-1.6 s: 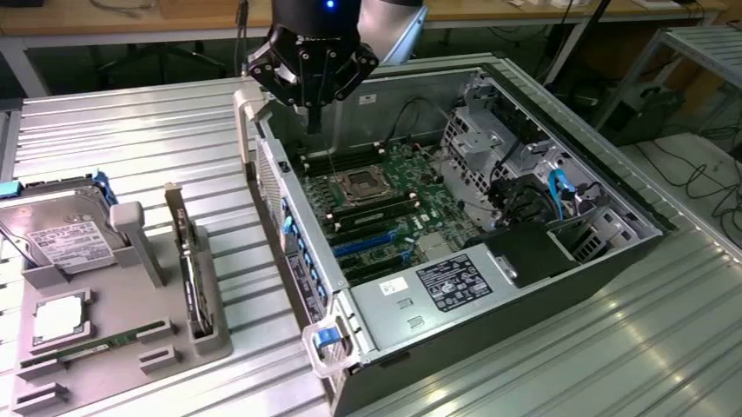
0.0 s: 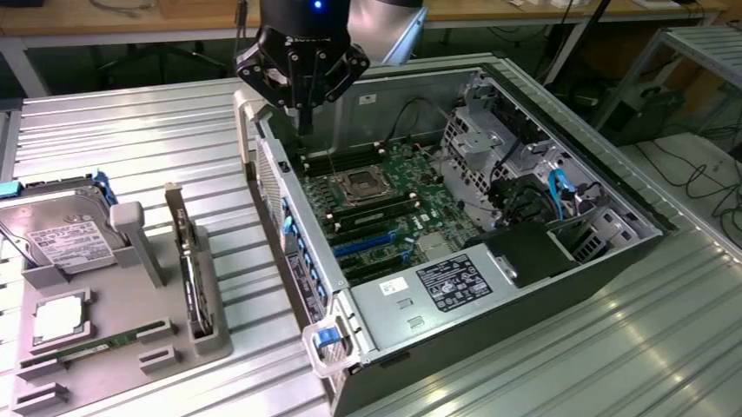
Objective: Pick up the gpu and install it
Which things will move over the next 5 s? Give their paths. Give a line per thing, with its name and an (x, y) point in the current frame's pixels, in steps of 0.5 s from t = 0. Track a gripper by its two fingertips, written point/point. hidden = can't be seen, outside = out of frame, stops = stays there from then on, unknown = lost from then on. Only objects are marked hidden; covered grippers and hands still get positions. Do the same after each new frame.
gripper: (305, 130)/(304, 130) (302, 131)/(302, 131) (299, 132)/(299, 132) (296, 132)/(296, 132) (293, 133)/(293, 133) (288, 134)/(288, 134) (283, 135)/(283, 135) (276, 137)/(275, 137) (268, 139)/(267, 139) (260, 141)/(259, 141) (246, 146)/(245, 146)

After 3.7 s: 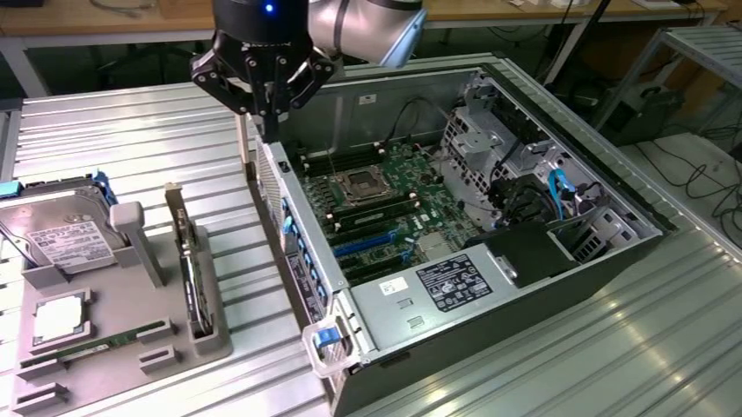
gripper: (272, 138)/(271, 138) (265, 140)/(265, 140) (254, 143)/(253, 143) (241, 148)/(241, 148) (229, 152)/(228, 153) (214, 158)/(213, 159) (201, 163)/(201, 163) (189, 168)/(188, 168) (176, 173)/(175, 173) (165, 175)/(164, 175) (154, 177)/(153, 178)

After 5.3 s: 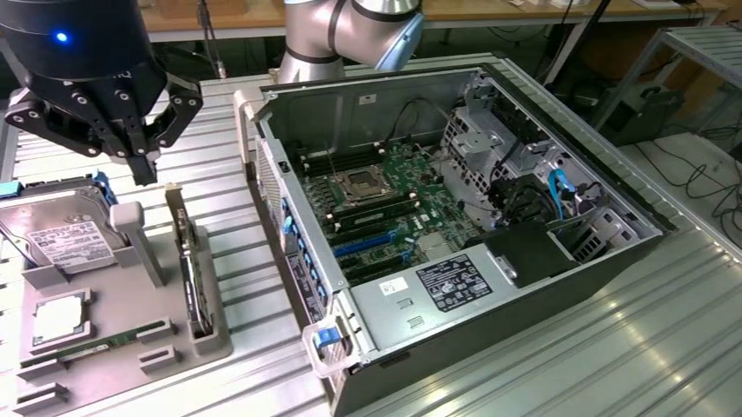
gripper: (149, 178)/(148, 179) (148, 179)/(147, 179) (148, 179)/(147, 179) (148, 179)/(147, 179) (166, 175)/(128, 181) (176, 172)/(116, 181) (180, 171)/(112, 181) (190, 170)/(124, 181) (194, 173)/(128, 186) (195, 179)/(132, 193) (196, 184)/(134, 198)

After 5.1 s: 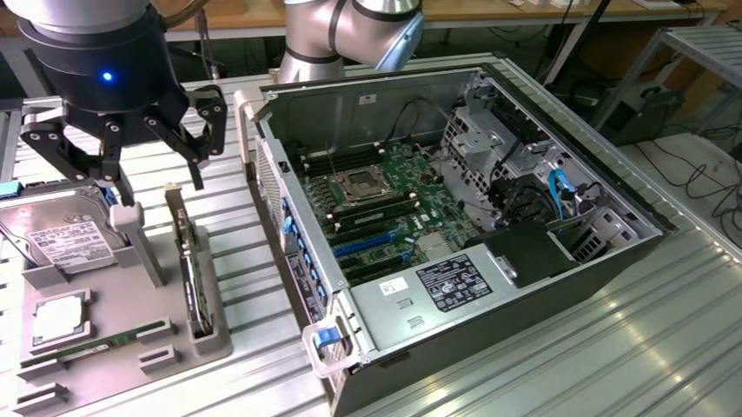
gripper: (196, 185)/(134, 199) (197, 188)/(135, 202) (198, 192)/(137, 206) (200, 198)/(140, 212) (201, 202)/(141, 216) (202, 205)/(142, 219) (203, 209)/(144, 223) (204, 214)/(146, 229) (206, 221)/(147, 236) (207, 227)/(149, 242) (208, 232)/(151, 247)

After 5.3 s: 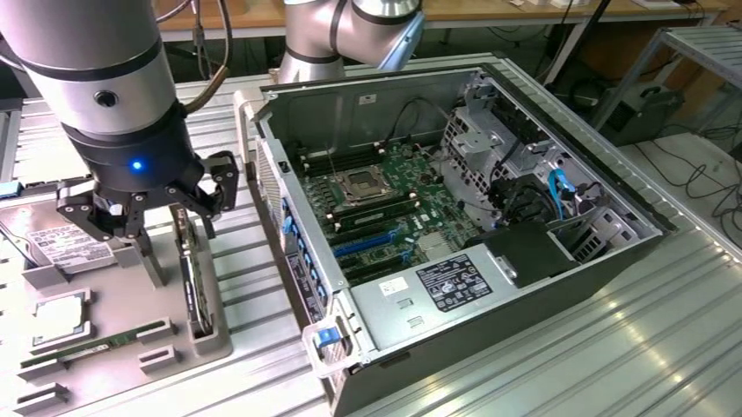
gripper: (209, 234)/(152, 249) (210, 238)/(154, 253) (210, 239)/(154, 254) (210, 239)/(154, 254) (210, 240)/(155, 255) (211, 242)/(156, 258) (212, 247)/(158, 262) (212, 252)/(159, 268) (211, 257)/(159, 272) (212, 262)/(160, 277) (213, 267)/(162, 282)

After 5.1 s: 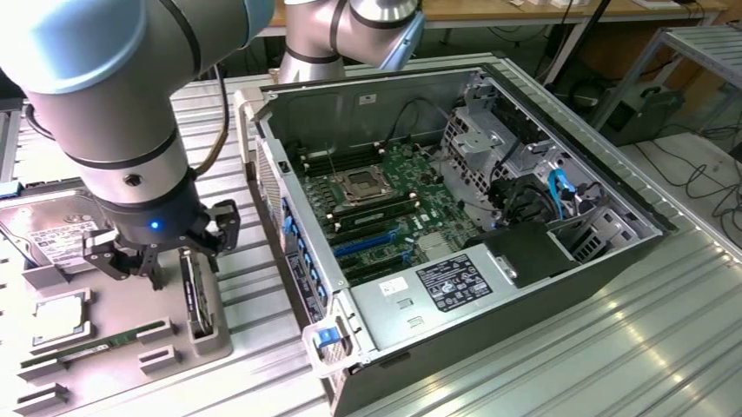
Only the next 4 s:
gripper: (213, 268)/(162, 283) (213, 272)/(164, 286) (215, 276)/(166, 291) (212, 279)/(170, 291) (210, 281)/(174, 292) (207, 283)/(178, 292) (202, 285)/(186, 290) stops

